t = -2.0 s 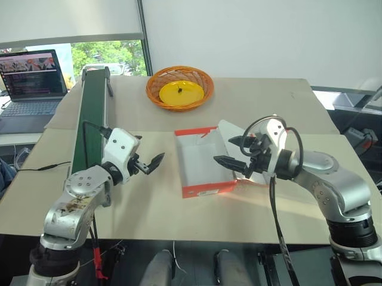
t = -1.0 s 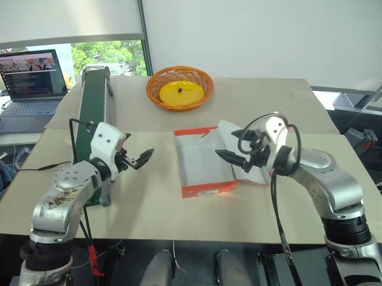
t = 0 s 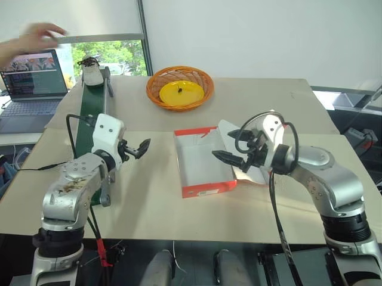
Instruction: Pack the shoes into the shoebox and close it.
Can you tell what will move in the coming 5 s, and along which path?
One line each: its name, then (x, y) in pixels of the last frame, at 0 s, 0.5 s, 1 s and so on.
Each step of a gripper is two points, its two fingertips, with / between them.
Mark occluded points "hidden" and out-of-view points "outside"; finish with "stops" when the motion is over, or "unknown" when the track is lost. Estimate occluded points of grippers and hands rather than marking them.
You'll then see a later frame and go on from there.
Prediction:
white sneaker with brown laces: (91, 71) (89, 85) (90, 99) (86, 118) (84, 133) (99, 128) (157, 102) (203, 105) (210, 110) (208, 110) (226, 107)
left gripper: (124, 126)/(150, 139) (75, 127)/(112, 128) (62, 139)/(98, 138) (68, 128)/(101, 130) (71, 135)/(94, 139) (85, 135)/(104, 138) (145, 117)/(158, 113) (189, 121)/(199, 123) (197, 125)/(207, 125) (194, 126)/(205, 125) (171, 121)/(183, 123)
right gripper: (227, 133)/(212, 152) (222, 136)/(209, 156) (217, 140)/(205, 161) (217, 141)/(204, 162) (217, 141)/(204, 162) (220, 136)/(206, 155) (222, 121)/(207, 129) (218, 121)/(204, 123) (218, 119)/(207, 120) (217, 117)/(209, 120) (233, 111)/(227, 114)

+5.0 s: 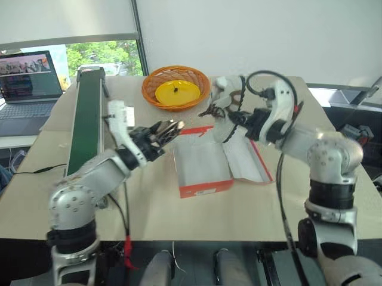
white sneaker with brown laces: (226, 107) (211, 129) (217, 156) stops
white sneaker with brown laces: hidden hidden hidden hidden hidden hidden hidden hidden (83, 79) (81, 89) (79, 106)
left gripper: (171, 121)/(183, 123) (161, 135)/(175, 136) (160, 138)/(174, 139) (161, 137)/(175, 138) (138, 130)/(158, 132) (100, 120)/(129, 123) (80, 119)/(116, 118) (60, 123)/(101, 118) (61, 127)/(101, 123) (57, 135)/(97, 131) (57, 148)/(94, 146)
right gripper: (233, 111)/(227, 114) (218, 125)/(215, 132) (221, 151)/(219, 159) (218, 144)/(214, 155) (222, 113)/(207, 122) (220, 107)/(202, 121) (212, 116)/(195, 133) (208, 118)/(193, 137) (203, 121)/(188, 141) (199, 128)/(183, 147) (198, 128)/(182, 148)

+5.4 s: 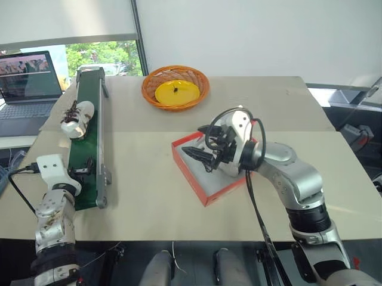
white sneaker with brown laces: (78, 120) (76, 138) (98, 132) (172, 97) (188, 105) (201, 110) (192, 118) (205, 129) (213, 135) (209, 153) (203, 168)
left gripper: (56, 159)/(91, 157) (56, 154)/(87, 152) (77, 146)/(98, 142) (143, 111)/(166, 112) (160, 117)/(182, 119) (174, 122)/(195, 125) (165, 130)/(190, 134) (148, 137)/(173, 141) (141, 142)/(165, 146) (144, 144)/(168, 149) (146, 144)/(169, 148)
right gripper: (198, 129)/(181, 148) (198, 128)/(182, 148) (201, 122)/(186, 138) (214, 103)/(203, 103) (216, 103)/(207, 98) (217, 103)/(211, 96) (207, 107)/(201, 105) (208, 112)/(203, 116) (211, 114)/(206, 120) (206, 134)/(202, 141) (197, 145)/(195, 159)

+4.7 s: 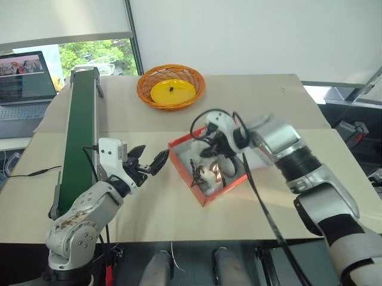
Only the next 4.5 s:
white sneaker with brown laces: (206, 165) (202, 169) (202, 169) (202, 170) (203, 170) (200, 170) (200, 170) (200, 169) hidden hidden
red shoebox with hinged lid: (217, 160) (216, 162) (217, 163) (217, 162) (219, 163) (215, 160) (214, 151) (205, 161) (203, 166) (202, 169)
left gripper: (146, 145)/(169, 150) (148, 143)/(171, 148) (158, 144)/(181, 153) (168, 149)/(188, 168) (170, 142)/(187, 163) (169, 140)/(184, 165) (171, 140)/(187, 165) stops
right gripper: (204, 147)/(200, 155) (195, 139)/(190, 155) (202, 125)/(191, 138) (247, 151)/(240, 162) (271, 183)/(266, 184) (258, 178)/(254, 178) (255, 151)/(252, 153) (232, 144)/(229, 145) (202, 154)/(199, 157) (192, 159)/(189, 161)

